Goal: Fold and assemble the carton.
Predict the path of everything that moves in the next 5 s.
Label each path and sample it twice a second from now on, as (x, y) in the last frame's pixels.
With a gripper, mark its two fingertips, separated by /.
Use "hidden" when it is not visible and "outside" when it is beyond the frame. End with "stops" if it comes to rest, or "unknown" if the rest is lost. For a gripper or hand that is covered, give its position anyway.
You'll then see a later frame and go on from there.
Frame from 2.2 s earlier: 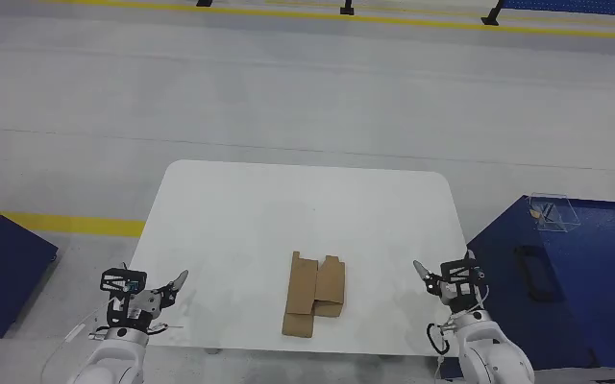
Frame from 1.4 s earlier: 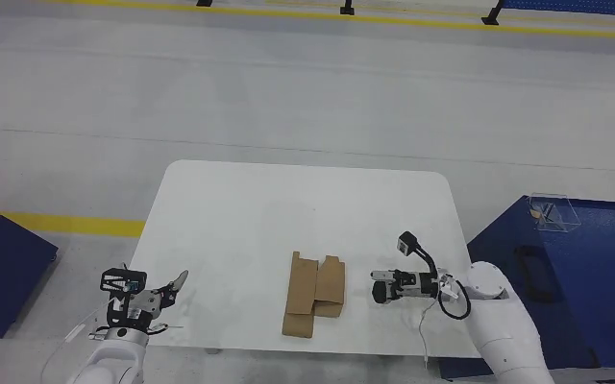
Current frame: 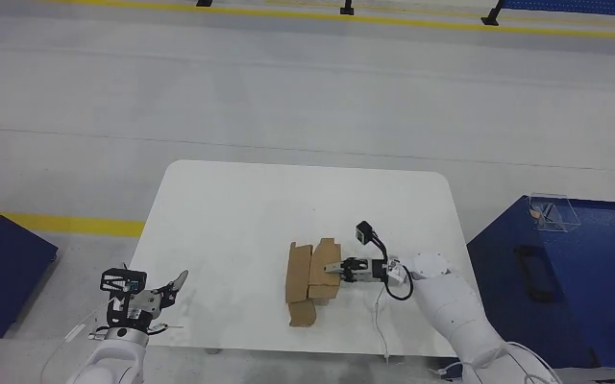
brown cardboard carton: (311, 278) (309, 225) (312, 227) (321, 231) (329, 235) (322, 216) (329, 186) (361, 184) (333, 228) (336, 221) (351, 189)
robot's right gripper: (323, 269)/(323, 269) (328, 223)/(328, 223) (337, 230)/(337, 230) (337, 230)/(337, 230) (355, 225)/(355, 225) (327, 216)/(326, 216) (336, 191)/(336, 192) (382, 203)/(381, 204) (363, 239)/(362, 239) (358, 246)/(357, 245) (380, 232)/(380, 231)

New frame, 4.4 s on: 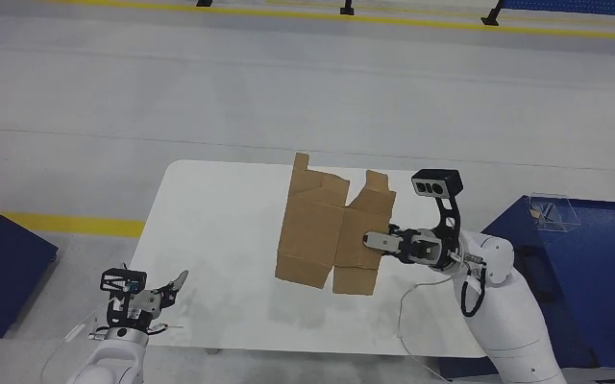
brown cardboard carton: (333, 228) (348, 196) (354, 176) (325, 206) (339, 246) (351, 250) (333, 269) (369, 242) (367, 204) (351, 216) (340, 233)
dark blue wheeled cart: (18, 266) (18, 266) (18, 266) (18, 266) (18, 266) (18, 264) (17, 247) (17, 212) (15, 184) (12, 160) (10, 137)
robot's right gripper: (363, 239)/(362, 239) (371, 232)/(371, 231) (387, 183)/(387, 182) (345, 230)/(345, 229) (368, 234)/(368, 233) (381, 270)/(381, 268) (354, 290)/(354, 289) (386, 274)/(385, 274) (409, 197)/(408, 197) (343, 221)/(343, 222) (379, 226)/(378, 226)

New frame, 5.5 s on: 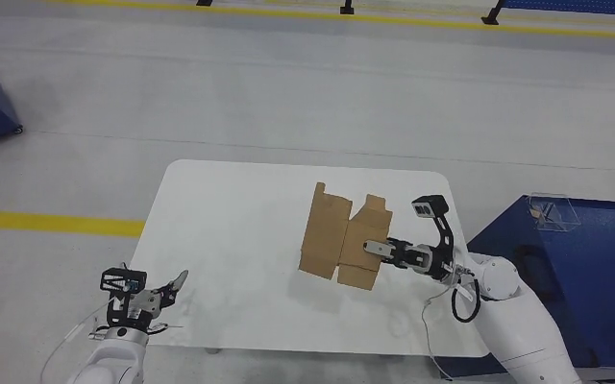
brown cardboard carton: (344, 238) (332, 260) (308, 299) (292, 319) (292, 294) (299, 247) (320, 242) (324, 238) (322, 249) (321, 273) (321, 297)
dark blue wheeled cart: (7, 116) (5, 114) (2, 102) hidden hidden hidden hidden hidden hidden hidden hidden
robot's left gripper: (126, 265)/(189, 273) (188, 289)/(215, 286) (251, 311)/(255, 305) (282, 327)/(282, 328) (282, 325)/(282, 325) (286, 257)/(285, 257) (318, 254)/(317, 254) (302, 243)/(286, 244) (215, 217)/(155, 223) (278, 227)/(218, 220) (310, 271)/(282, 258)
robot's right gripper: (363, 246)/(362, 245) (353, 259)/(352, 259) (328, 304)/(327, 304) (314, 317)/(313, 317) (334, 316)/(310, 314) (399, 294)/(351, 248) (356, 299)/(331, 259) (342, 268)/(341, 268) (337, 269)/(337, 269) (321, 300)/(320, 300) (328, 306)/(328, 305)

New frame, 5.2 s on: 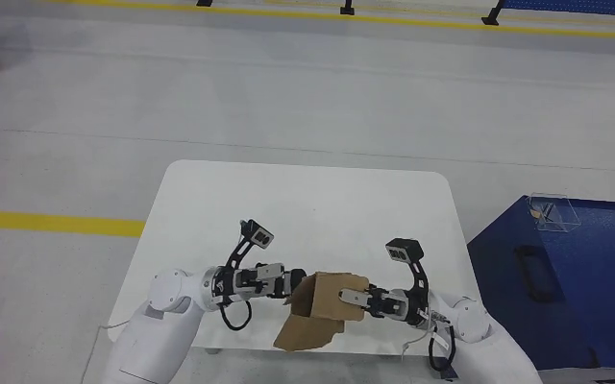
brown cardboard carton: (321, 306) (322, 301) (323, 295) (319, 297) (315, 299) (314, 311) (312, 304) (317, 278) (321, 260) (320, 253) (322, 253)
robot's left gripper: (311, 284)/(280, 267) (308, 275)/(267, 262) (266, 275)/(275, 287) (255, 284)/(288, 301) (270, 289)/(307, 297) (289, 293)/(305, 296) (301, 283)/(301, 282) (312, 278)/(312, 277) (331, 278)/(331, 277) (327, 267)/(327, 267) (325, 262)/(325, 261)
robot's right gripper: (338, 295)/(338, 294) (338, 292)/(338, 292) (341, 287)/(341, 287) (333, 300)/(333, 300) (331, 301)/(331, 301) (328, 302)/(328, 301) (377, 278)/(352, 271) (412, 240)/(376, 238) (380, 243)/(363, 248) (345, 262)/(340, 270) (354, 266)/(340, 271)

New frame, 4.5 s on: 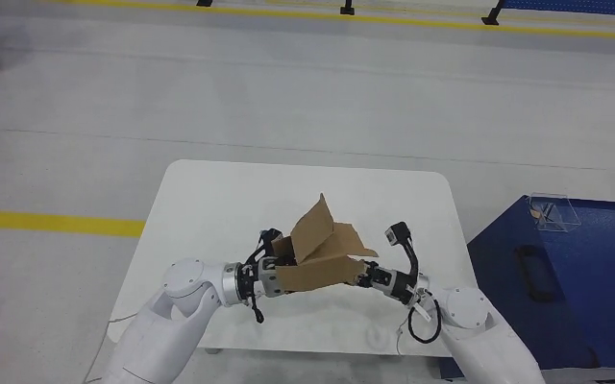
brown cardboard carton: (320, 253) (322, 253) (322, 253) (328, 260) (331, 261) (331, 260) (331, 260) (328, 251) (329, 255) (320, 247) (313, 239)
robot's left gripper: (327, 267)/(327, 267) (325, 262)/(325, 261) (328, 268)/(328, 267) (334, 275)/(334, 274) (335, 272)/(335, 272) (337, 276)/(337, 275) (338, 277)/(338, 277) (332, 262)/(332, 261) (338, 269)/(338, 268) (327, 254)/(327, 253) (324, 249)/(324, 249)
robot's right gripper: (345, 262)/(340, 270) (354, 266)/(340, 271) (369, 245)/(355, 256) (359, 245)/(354, 258) (379, 234)/(360, 246) (358, 250)/(352, 260) (350, 250)/(344, 262) (369, 235)/(359, 247) (347, 246)/(349, 256) (367, 230)/(362, 242) (349, 241)/(353, 255)

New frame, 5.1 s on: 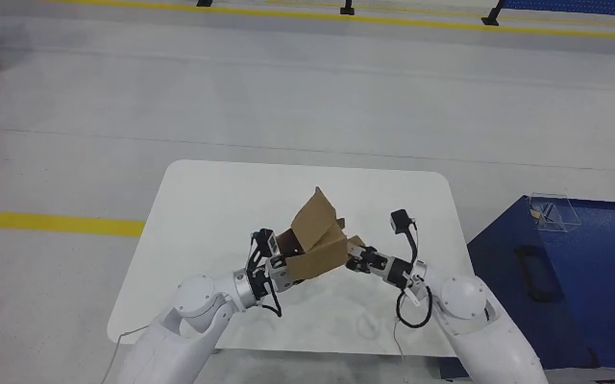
brown cardboard carton: (314, 241) (310, 240) (318, 246) (314, 246) (310, 245) (305, 237) (313, 244) (318, 250) (321, 253) (319, 246) (317, 246)
robot's left gripper: (326, 252)/(326, 252) (321, 250)/(321, 249) (325, 254)/(325, 254) (322, 255)/(322, 255) (323, 255)/(323, 254) (320, 247)/(320, 246) (331, 254)/(331, 254) (332, 259)/(332, 258) (336, 265)/(336, 265) (331, 259)/(331, 259) (332, 261)/(332, 260)
robot's right gripper: (340, 244)/(347, 256) (344, 232)/(351, 245) (347, 211)/(369, 217) (325, 228)/(351, 230) (318, 231)/(346, 232) (346, 224)/(360, 242) (341, 233)/(344, 253) (343, 234)/(343, 253) (343, 234)/(345, 253) (342, 235)/(344, 254) (338, 235)/(339, 254)

